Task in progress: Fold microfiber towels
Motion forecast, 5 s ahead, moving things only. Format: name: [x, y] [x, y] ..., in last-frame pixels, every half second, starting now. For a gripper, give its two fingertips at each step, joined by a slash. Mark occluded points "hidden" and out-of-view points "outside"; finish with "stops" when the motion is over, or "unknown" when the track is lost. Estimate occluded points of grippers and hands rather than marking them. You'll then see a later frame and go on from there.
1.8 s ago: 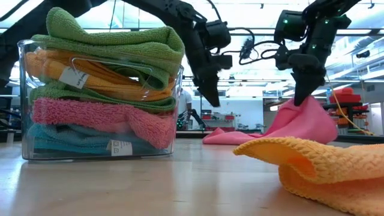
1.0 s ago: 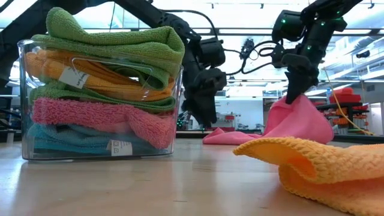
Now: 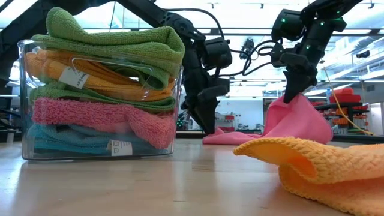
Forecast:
pink microfiber towel: [280, 124] [280, 124] [278, 124] [277, 124] [279, 125] [280, 131] [277, 139] stops
robot's left gripper: [209, 134]/[213, 134] [215, 134]/[218, 134] [211, 133]/[211, 133] [201, 131]/[202, 131] [214, 114]/[219, 110] [214, 113]/[218, 111] [221, 111]/[224, 108] [232, 117]/[236, 114] [215, 131]/[210, 132] [205, 141]/[198, 146] [213, 139]/[207, 145]
robot's right gripper: [286, 103]/[287, 103] [286, 103]/[286, 103] [285, 102]/[286, 103] [287, 103]/[287, 103] [294, 105]/[295, 106] [302, 109]/[304, 109] [296, 101]/[303, 104] [288, 109]/[293, 115] [290, 109]/[295, 115] [287, 108]/[292, 114] [285, 107]/[291, 113]

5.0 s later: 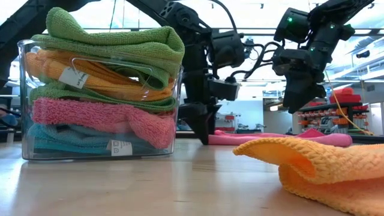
pink microfiber towel: [277, 139] [276, 138] [264, 134] [257, 133] [252, 129] [252, 125] [254, 125] [254, 123] [255, 119] [255, 116] [251, 114]
robot's left gripper: [213, 139]/[207, 145] [209, 144]/[207, 146] [214, 121]/[214, 121] [206, 118]/[205, 118] [213, 108]/[213, 107] [224, 98]/[224, 98] [232, 95]/[232, 94] [222, 96]/[223, 91] [223, 100]/[220, 96] [220, 106]/[218, 104] [217, 105]/[217, 105]
robot's right gripper: [285, 107]/[291, 113] [285, 106]/[290, 112] [259, 87]/[260, 90] [243, 99]/[244, 103] [256, 97]/[254, 96] [236, 104]/[235, 99] [230, 104]/[230, 101] [232, 105]/[232, 105] [233, 92]/[234, 92] [236, 84]/[237, 84] [239, 82]/[239, 84]

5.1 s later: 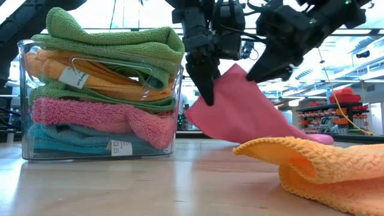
pink microfiber towel: [250, 113] [242, 112] [238, 111] [234, 111] [236, 112] [247, 114] [248, 118] [250, 124] [251, 129] [252, 133] [252, 133]
robot's left gripper: [213, 105]/[212, 105] [211, 91]/[210, 91] [201, 86]/[200, 85] [213, 84]/[211, 83] [217, 83]/[216, 83] [244, 83]/[243, 83] [257, 96]/[257, 96] [267, 114]/[266, 115] [268, 114]/[267, 116] [249, 103]/[247, 102] [235, 115]/[237, 111]
robot's right gripper: [245, 80]/[246, 84] [268, 108]/[271, 111] [247, 132]/[250, 132] [239, 136]/[242, 136] [267, 117]/[269, 119] [276, 147]/[281, 147] [277, 144]/[281, 145] [277, 144]/[281, 144] [277, 143]/[281, 144] [277, 143]/[281, 144] [277, 124]/[281, 127]

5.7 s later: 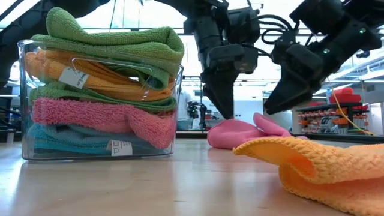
pink microfiber towel: [253, 134] [253, 134] [253, 134] [253, 134] [257, 130] [261, 131] [262, 132] [262, 133] stops
robot's left gripper: [230, 119]/[233, 116] [218, 115]/[219, 113] [200, 117]/[200, 116] [200, 117]/[200, 116] [203, 110]/[203, 108] [204, 109]/[204, 108] [215, 106]/[215, 104] [234, 100]/[235, 97] [248, 136]/[252, 133] [246, 142]/[251, 140] [241, 143]/[245, 141]
robot's right gripper: [266, 108]/[269, 114] [258, 97]/[262, 103] [254, 115]/[256, 118] [255, 122]/[256, 122] [256, 96]/[256, 96] [277, 102]/[277, 102] [278, 111]/[278, 111] [278, 114]/[277, 114] [299, 119]/[298, 118] [282, 104]/[283, 106] [288, 114]/[290, 117]

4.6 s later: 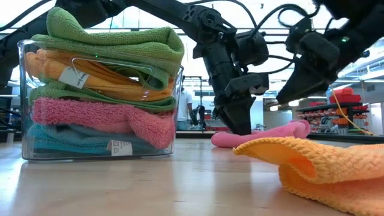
robot's left gripper: [246, 142]/[250, 140] [241, 143]/[245, 142] [241, 143]/[245, 142] [235, 145]/[240, 143] [235, 145]/[239, 143] [236, 124]/[238, 122] [221, 119]/[216, 115] [220, 118]/[213, 115] [218, 116]/[212, 113] [221, 116]/[216, 112] [247, 122]/[239, 124]
robot's right gripper: [278, 101]/[280, 104] [282, 106]/[284, 109] [268, 119]/[269, 119] [276, 140]/[276, 139] [295, 135]/[296, 134] [282, 106]/[283, 108] [298, 117]/[298, 119] [298, 99]/[299, 103] [317, 51]/[316, 55] [302, 21]/[301, 25] [279, 81]/[280, 83]

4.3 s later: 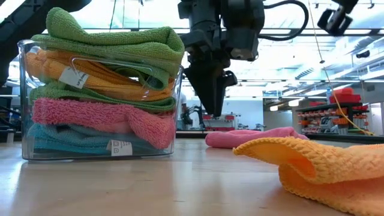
pink microfiber towel: [256, 139] [256, 139] [256, 139] [256, 139] [257, 139] [256, 138] [252, 133] [248, 125] [250, 124] [252, 122] [257, 123]
robot's left gripper: [217, 116]/[211, 113] [242, 113]/[235, 111] [250, 123]/[244, 128] [249, 138]/[241, 145] [250, 144]/[243, 153] [246, 149]/[243, 154] [231, 138]/[231, 138] [239, 115]/[238, 114] [240, 114]/[240, 114] [241, 113]/[241, 112] [248, 115]/[248, 115]
robot's right gripper: outside [288, 67]/[288, 69] [274, 105]/[275, 107] [265, 115]/[266, 117] [263, 115]/[264, 117] [270, 137]/[271, 138] [277, 143]/[277, 145] [271, 138]/[272, 140] [273, 136]/[274, 138] [259, 146]/[259, 147] [261, 146]/[262, 147]

